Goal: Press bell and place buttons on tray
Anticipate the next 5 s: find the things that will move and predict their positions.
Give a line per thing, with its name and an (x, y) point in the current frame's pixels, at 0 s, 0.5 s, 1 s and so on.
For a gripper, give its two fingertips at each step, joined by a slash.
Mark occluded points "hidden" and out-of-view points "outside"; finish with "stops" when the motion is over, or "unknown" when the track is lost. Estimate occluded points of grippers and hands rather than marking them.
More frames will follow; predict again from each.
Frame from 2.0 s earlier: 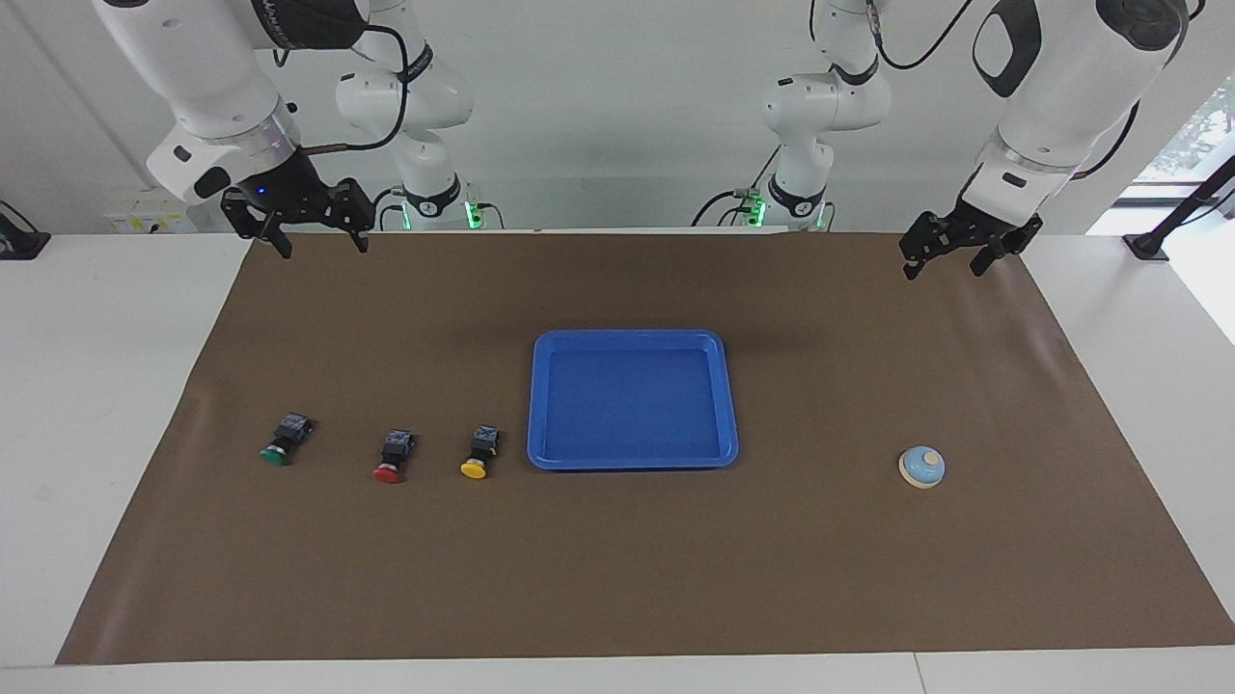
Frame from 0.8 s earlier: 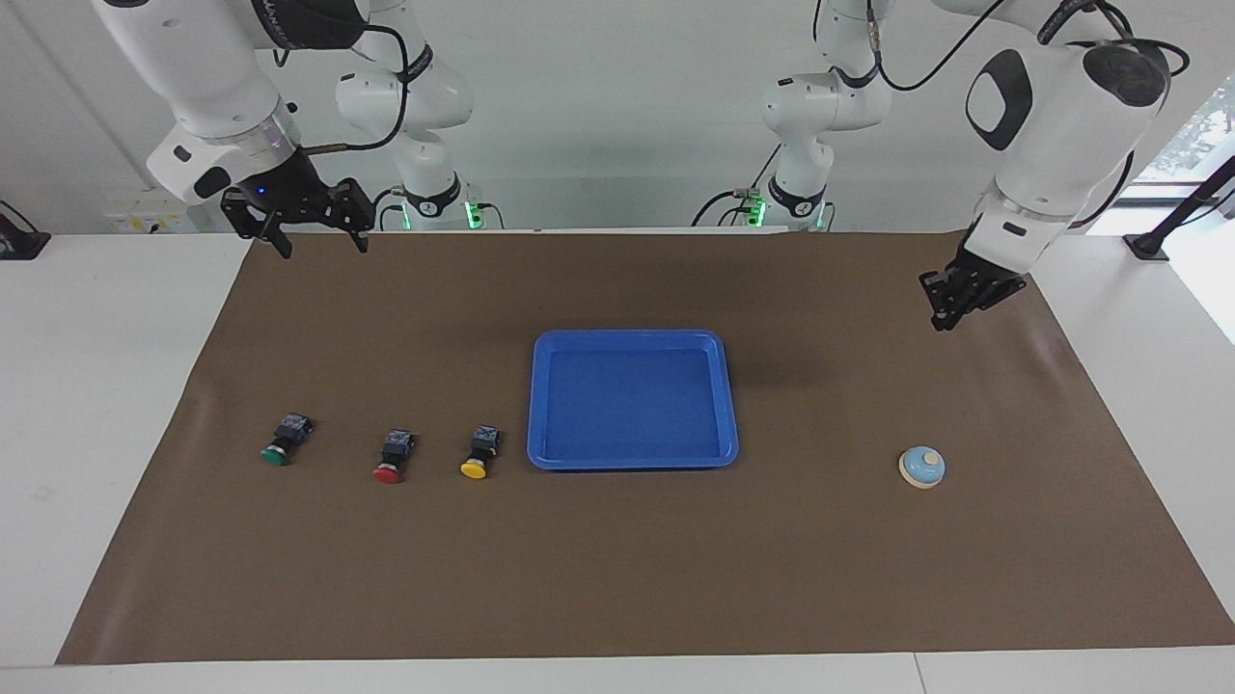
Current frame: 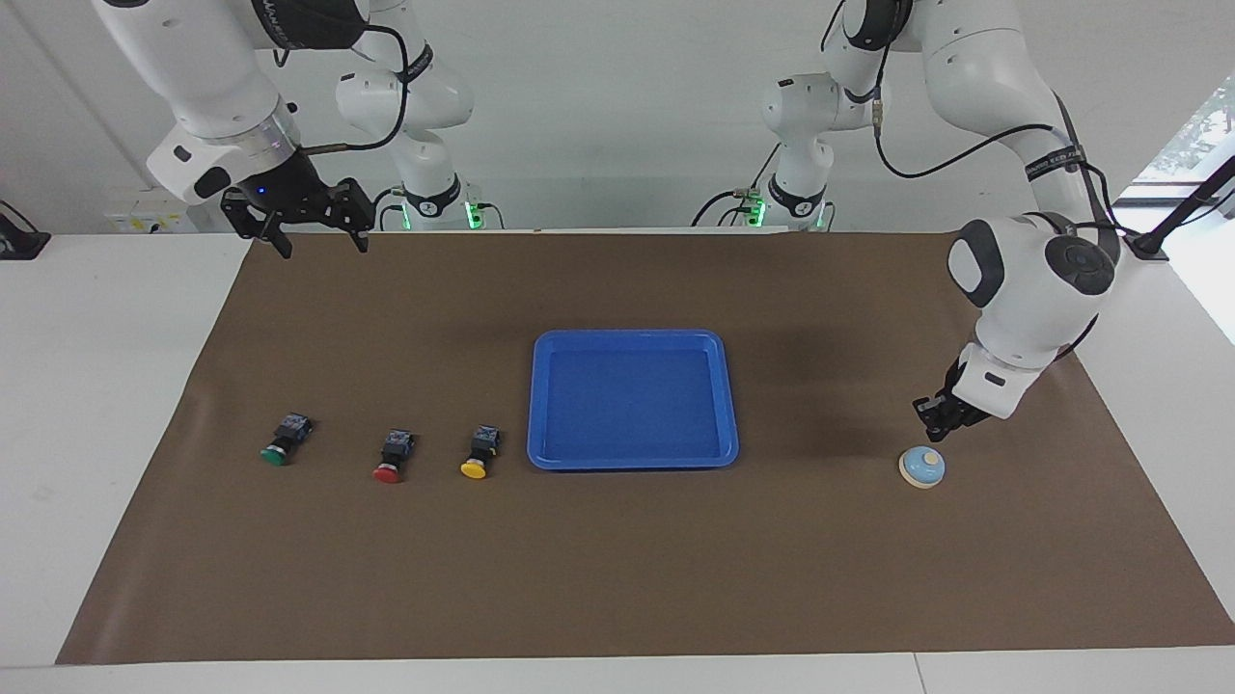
robot's left gripper: (938, 434)/(939, 434) (945, 447)/(945, 447) (939, 458)/(940, 458) (938, 459)/(938, 459) (959, 393)/(960, 393) (965, 311)/(991, 307) (929, 285)/(991, 278) (922, 278)/(982, 272) (915, 283)/(973, 278) stops
robot's right gripper: (291, 251)/(361, 246) (291, 251)/(361, 246) (291, 251)/(361, 246) (291, 251)/(361, 246) (291, 251)/(361, 246) (299, 267)/(369, 262) (373, 330)/(436, 329) (432, 416)/(489, 420) (448, 442)/(502, 447) (454, 448)/(503, 452) (466, 448)/(489, 450)

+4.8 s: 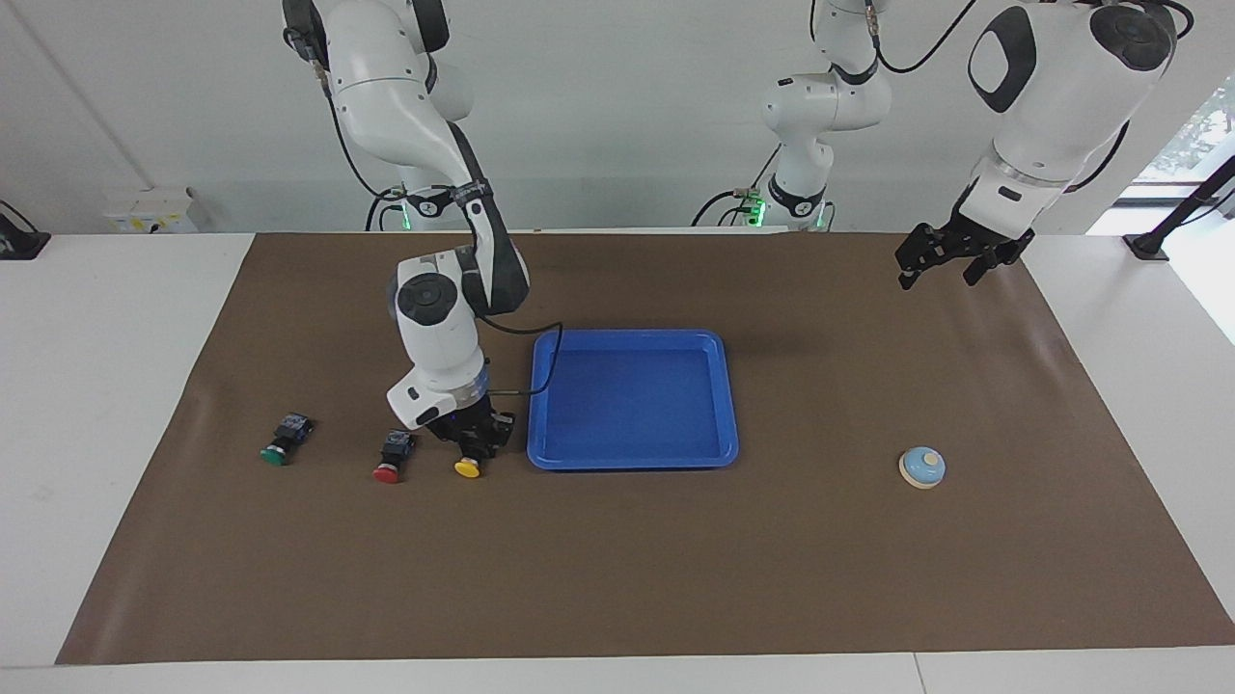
yellow push button: (473, 451) (478, 431) (569, 391) stops
red push button: (394, 455) (394, 455) (394, 455) (394, 455) (394, 455) (394, 455) (394, 455) (394, 455) (400, 453) (464, 426) (593, 388)
robot's right gripper: (466, 451)/(492, 453) (473, 429)/(497, 431) (558, 392)/(582, 391) (564, 395)/(589, 394) (520, 374)/(575, 378) (371, 408)/(431, 412) (367, 449)/(423, 453) (381, 456)/(419, 458) (390, 453)/(414, 455) (438, 424)/(465, 425) (589, 380)/(614, 381)

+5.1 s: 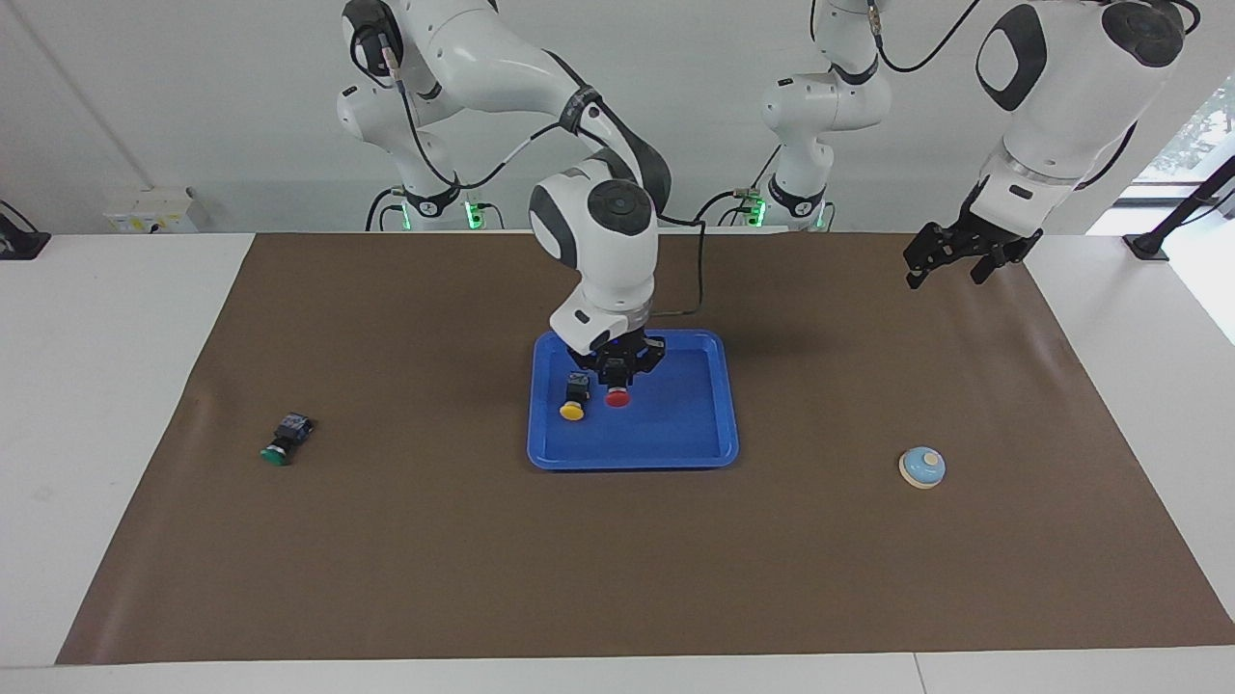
green push button: (286, 438) (286, 438) (286, 438) (286, 438) (286, 438) (286, 438) (286, 438) (299, 435) (336, 427) (423, 409) (587, 376)
robot's right gripper: (605, 380)/(630, 382) (611, 405)/(635, 406) (606, 390)/(647, 395) (506, 378)/(563, 391) (334, 406)/(391, 421) (252, 406)/(303, 424) (265, 414)/(312, 431) (280, 421)/(306, 431) (302, 416)/(324, 423) (423, 387)/(449, 390) (585, 356)/(610, 357)

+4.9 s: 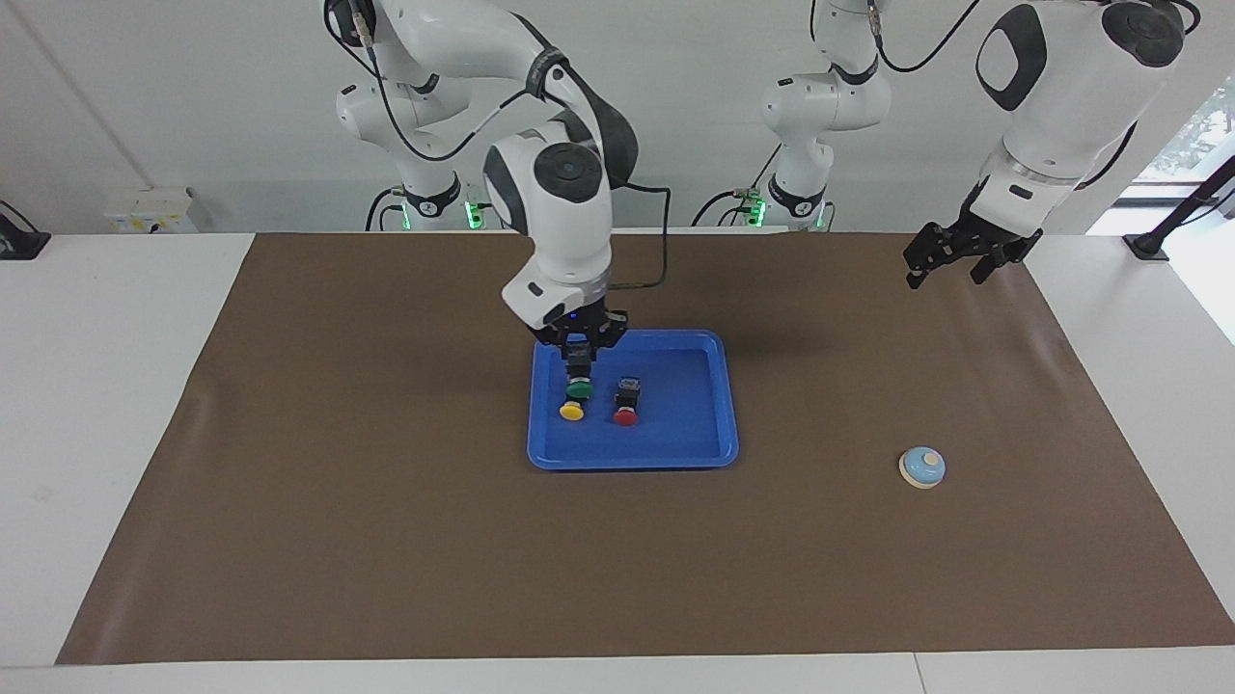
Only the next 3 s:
green push button: (579, 374) (652, 388) (671, 393) stops
robot's right gripper: (570, 355)/(596, 356) (653, 375)/(676, 375) (657, 383)/(679, 384) (634, 366)/(687, 372) (456, 350)/(519, 360) (315, 325)/(385, 326) (275, 260)/(344, 261)

